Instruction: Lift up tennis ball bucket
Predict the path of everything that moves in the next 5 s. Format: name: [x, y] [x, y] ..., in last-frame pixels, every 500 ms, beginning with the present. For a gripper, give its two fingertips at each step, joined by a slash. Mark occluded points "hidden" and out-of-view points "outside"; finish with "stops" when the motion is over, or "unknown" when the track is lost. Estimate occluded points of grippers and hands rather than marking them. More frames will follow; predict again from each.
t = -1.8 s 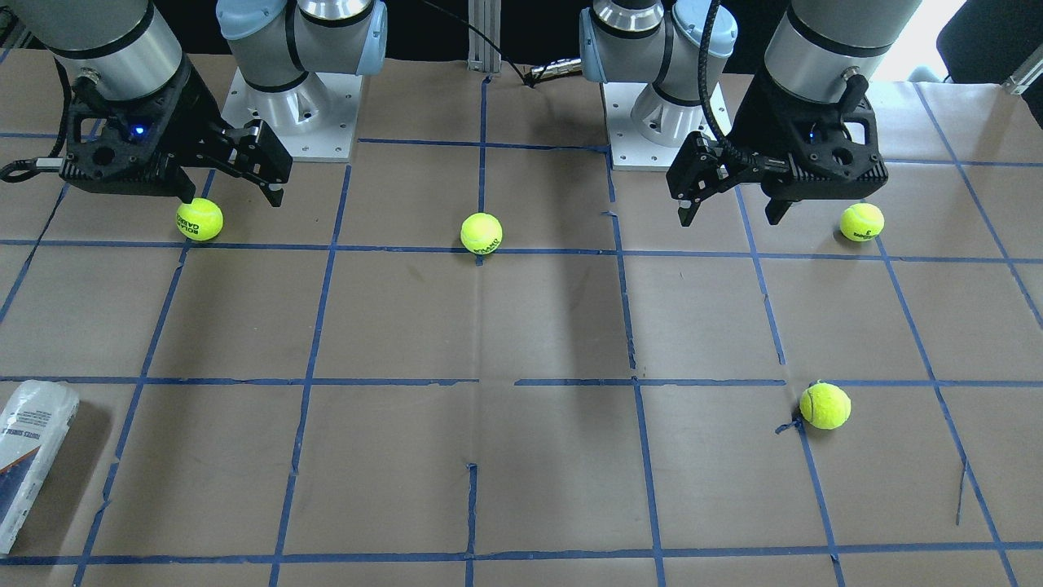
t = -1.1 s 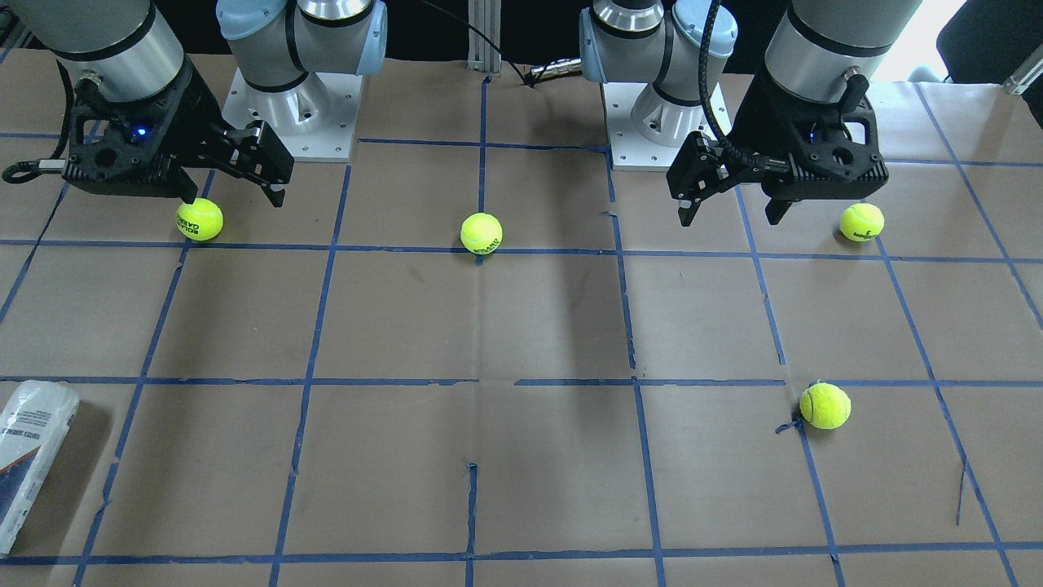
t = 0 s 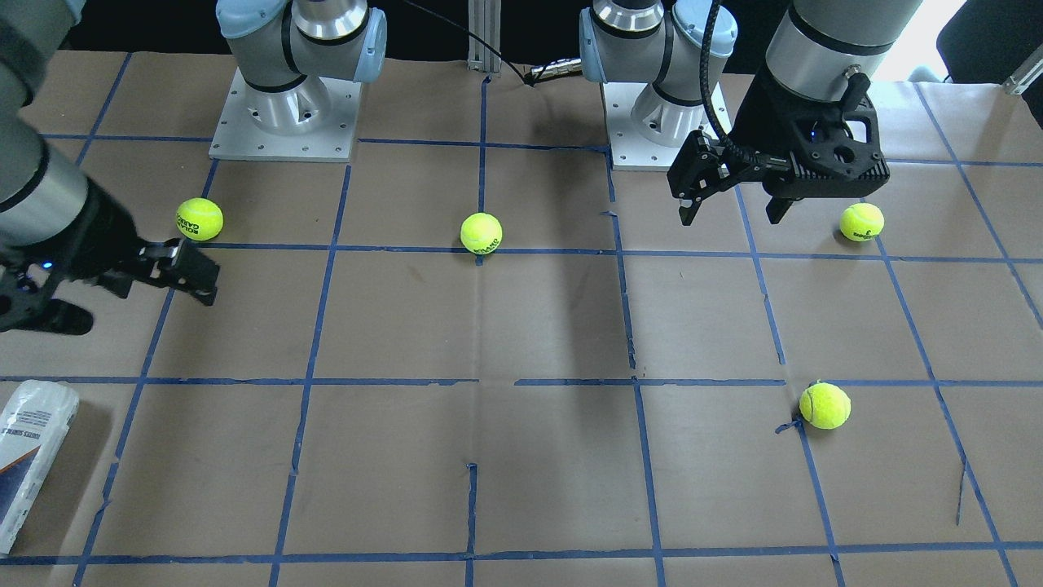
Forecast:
clear tennis ball can: [18, 463] [18, 463] [18, 463] [17, 463] [16, 462] [15, 461] [18, 459] [21, 457] [233, 445] [418, 426] [508, 393]
robot's right gripper: [214, 291]/[135, 285] [95, 377]/[26, 366] [53, 429]/outside [37, 458]/outside [30, 464]/outside [39, 468]/outside [41, 463]/outside [40, 453]/outside [230, 425]/[180, 451] [438, 394]/[410, 432] [518, 372]/[518, 408]

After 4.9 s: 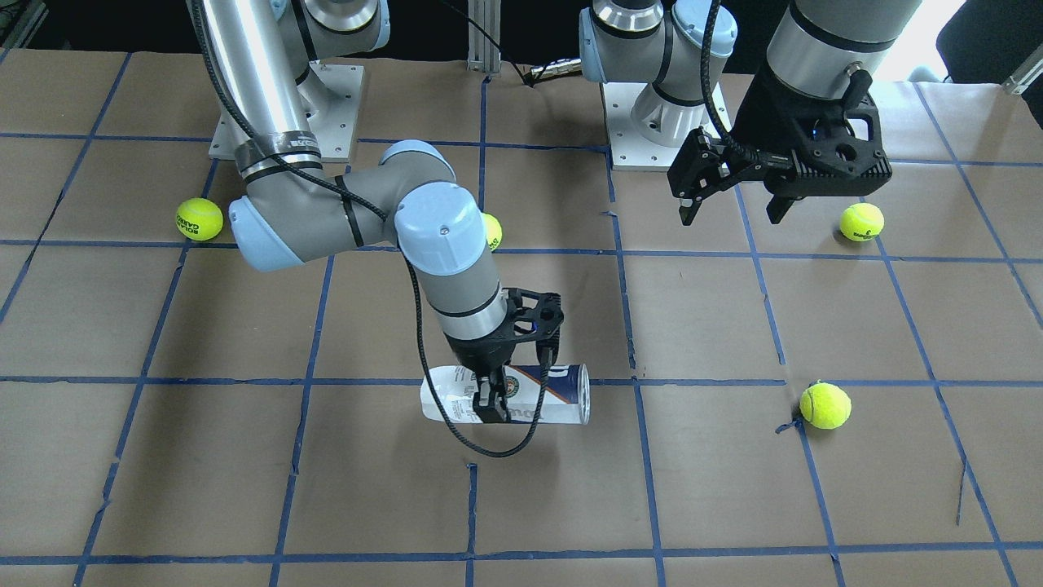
clear tennis ball can: [505, 395] [520, 386] [535, 377] [548, 370] [548, 370] [548, 370] [548, 370] [547, 370] [544, 371] [541, 371] [556, 378]
robot's left gripper: [767, 219]/[687, 220] [769, 221]/[689, 223] [769, 230]/[690, 229] [765, 237]/[687, 234] [760, 275]/[690, 275] [706, 319]/[650, 310] [667, 337]/[626, 325] [633, 353]/[599, 340] [608, 356]/[581, 342] [585, 352]/[577, 348] [583, 345]/[582, 344]
robot's right gripper: [508, 378]/[504, 416] [547, 349]/[555, 382] [540, 347]/[550, 389] [532, 343]/[543, 393] [456, 339]/[450, 398] [295, 256]/[249, 319] [265, 189]/[195, 236] [296, 173]/[221, 203] [305, 191]/[228, 219] [298, 193]/[213, 209] [296, 195]/[210, 205]

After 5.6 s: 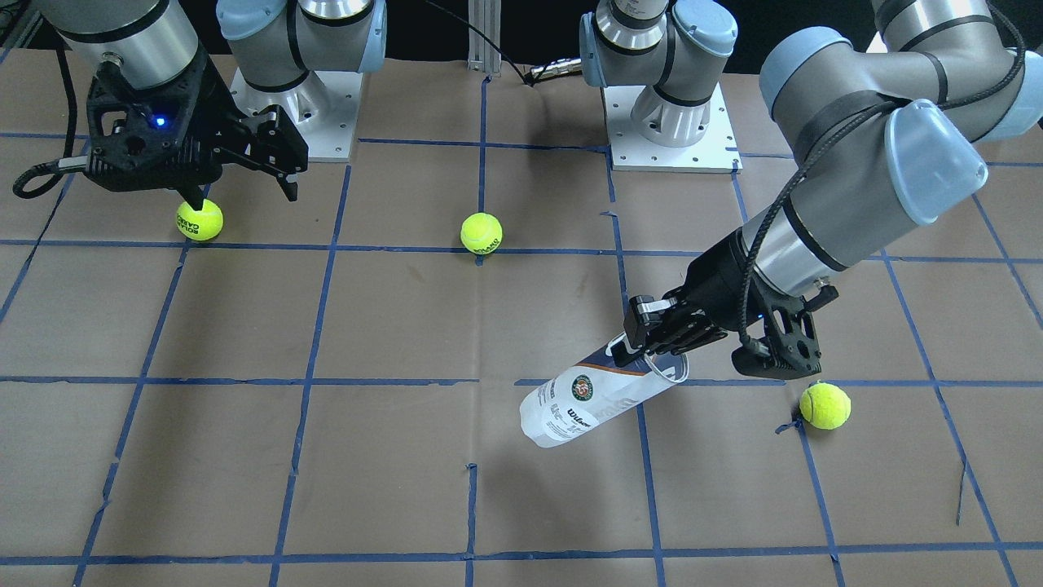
clear tennis ball can: [603, 395] [596, 421] [590, 447] stops
robot's left gripper: [619, 361]/[616, 360] [610, 397]/[606, 396] [576, 424]/[572, 423] [569, 435]/[547, 427] [598, 419]/[531, 398] [669, 313]/[582, 294] [734, 233]/[653, 228] [751, 223]/[674, 221] [760, 233]/[680, 232] stops
robot's right gripper: [290, 195]/[204, 203] [286, 200]/[200, 209] [303, 210]/[219, 220] [316, 221]/[234, 232] [311, 225]/[230, 235] [285, 229]/[203, 237] [270, 222]/[184, 224] [273, 223]/[186, 224] [280, 226]/[192, 229] [282, 216]/[194, 220] [284, 219]/[197, 224]

